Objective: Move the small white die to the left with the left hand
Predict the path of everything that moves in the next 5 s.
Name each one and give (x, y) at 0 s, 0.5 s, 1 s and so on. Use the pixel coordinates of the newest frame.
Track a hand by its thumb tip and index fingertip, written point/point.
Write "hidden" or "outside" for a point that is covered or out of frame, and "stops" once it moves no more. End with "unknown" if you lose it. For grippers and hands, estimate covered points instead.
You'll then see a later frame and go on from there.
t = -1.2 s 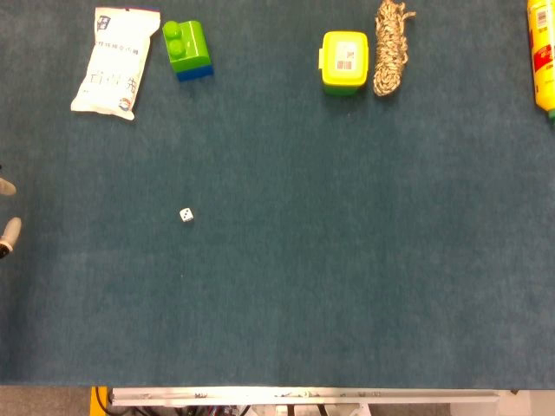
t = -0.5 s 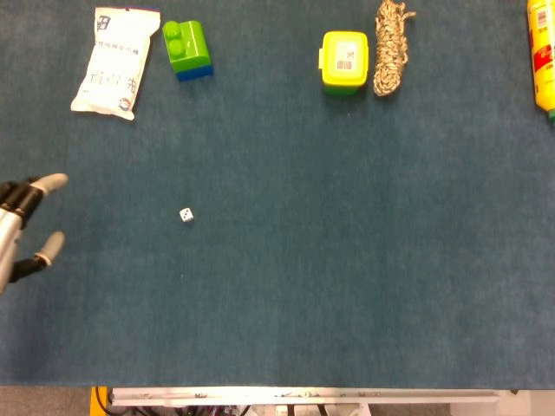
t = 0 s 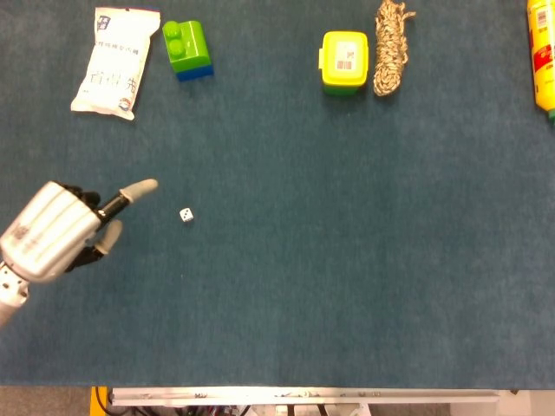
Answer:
small white die: (186, 215) (186, 215) (186, 215) (186, 215) (186, 215) (186, 215) (184, 215) (177, 215) (166, 217) (162, 218) (157, 219)
left robot hand: (118, 223)/(156, 184) (148, 220)/(198, 191) (161, 222)/(212, 205) (168, 225)/(217, 213) (172, 226)/(218, 216) (169, 225)/(211, 213) (166, 224)/(204, 211) (153, 226)/(190, 212) (144, 227)/(183, 213) (146, 227)/(183, 212) (139, 227)/(175, 213)

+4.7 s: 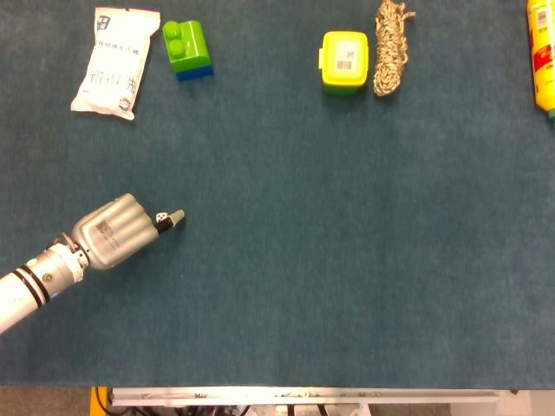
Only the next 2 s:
small white die: (162, 218) (154, 219) (145, 221) (137, 223) (135, 224)
left robot hand: (147, 226)/(183, 212) (134, 228)/(170, 213) (119, 231)/(156, 215) (106, 229)/(146, 210) (77, 223)/(107, 181)

